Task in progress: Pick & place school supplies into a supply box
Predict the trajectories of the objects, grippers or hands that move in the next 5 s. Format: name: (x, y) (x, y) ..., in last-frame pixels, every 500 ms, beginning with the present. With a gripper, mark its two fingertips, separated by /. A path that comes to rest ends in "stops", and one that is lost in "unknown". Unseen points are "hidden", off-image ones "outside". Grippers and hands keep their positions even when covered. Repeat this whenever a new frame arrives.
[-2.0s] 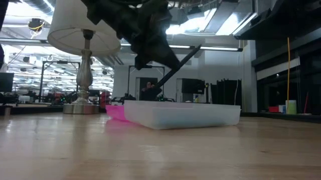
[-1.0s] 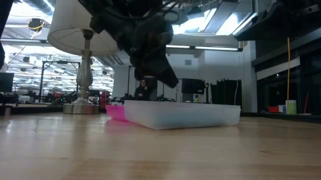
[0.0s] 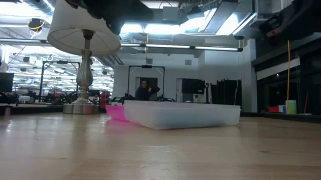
robot's left gripper: (153, 16)/(152, 15) (152, 14)/(152, 13) (152, 14)/(152, 13) (152, 14)/(152, 13) (152, 14)/(152, 13) (152, 14)/(152, 13) (152, 15)/(151, 14) (150, 19)/(150, 18) (149, 21)/(149, 20) (149, 22)/(149, 21) (146, 28)/(146, 27)
robot's right gripper: (278, 35)/(278, 36) outside outside outside outside outside outside outside outside outside outside

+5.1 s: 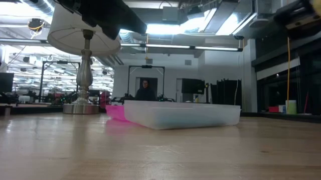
yellow pencil: (316, 5) (293, 13) (269, 20) (246, 25) (226, 25) (211, 27) (195, 46) (187, 71) (185, 91) (185, 94) (185, 96)
robot's left gripper: (146, 29)/(145, 28) (146, 29)/(145, 28) (147, 28)/(147, 27) (141, 29)/(141, 28) (136, 35)/(136, 34) (136, 35)/(136, 34) (137, 40)/(137, 40) stops
robot's right gripper: outside (292, 38)/(287, 39) (259, 20)/(256, 21) (246, 26)/(243, 28) (226, 19)/(223, 20) (208, 31)/(206, 32) (192, 46)/(191, 46) (181, 81)/(180, 81) (185, 98)/(183, 97) stops

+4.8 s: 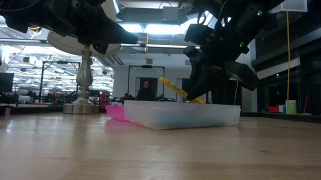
robot's left gripper: (137, 40)/(137, 39) (136, 39)/(136, 38) (135, 38)/(135, 37) (139, 50)/(139, 50) (128, 78)/(128, 78) (113, 93)/(115, 92) (109, 96)/(113, 95) (106, 97)/(111, 96) (106, 102)/(111, 101) (107, 104)/(112, 104) (111, 104)/(115, 104)
robot's right gripper: (186, 99)/(184, 97) (187, 100)/(184, 98) (185, 86)/(179, 81) (180, 63)/(180, 63) (174, 60)/(173, 60) stops

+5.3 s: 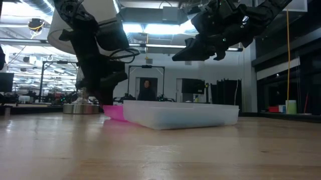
translucent supply box with pink lid: (171, 114) (176, 114) (182, 110) (183, 103) (181, 97) (175, 94) (166, 94) (161, 93) stops
robot's left gripper: (111, 109)/(113, 109) (117, 105)/(118, 105) (126, 93)/(126, 93) (137, 70)/(137, 70) (142, 55)/(142, 55) (144, 52)/(144, 52) (145, 51)/(145, 51) (146, 52)/(146, 52) (146, 53)/(146, 53) stops
robot's right gripper: (173, 59)/(172, 59) (173, 59)/(172, 59) (172, 61)/(172, 61) (185, 48)/(185, 48) (197, 61)/(197, 61) (194, 75)/(194, 75) (190, 71)/(190, 71) (186, 85)/(186, 85) (186, 78)/(186, 78) stops

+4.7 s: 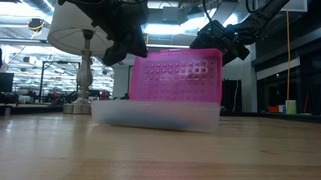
translucent supply box with pink lid: (164, 93) (164, 95) (163, 92) (157, 104) (155, 107) stops
robot's left gripper: (146, 52)/(146, 54) (149, 47)/(148, 52) (134, 24)/(135, 27) (116, 29)/(117, 29) (108, 42)/(108, 43) (102, 52)/(102, 52) (96, 52)/(95, 52) (89, 43)/(89, 43) (85, 37)/(85, 37) (87, 42)/(87, 42) (89, 45)/(89, 45)
robot's right gripper: (186, 78)/(186, 78) (186, 77)/(186, 77) (184, 76)/(184, 76) (179, 60)/(179, 60) (187, 56)/(187, 56) (191, 49)/(191, 49) (186, 48)/(186, 48) (189, 44)/(189, 44) (194, 42)/(194, 42) (217, 42)/(217, 42) (235, 50)/(235, 50)

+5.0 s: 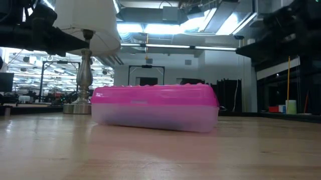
robot's right gripper: (235, 50)/(235, 50) (244, 50)/(244, 50) (247, 47)/(247, 47) (249, 47)/(248, 48) (249, 47)/(248, 47) (272, 33)/(271, 34) (283, 28)/(282, 29) stops

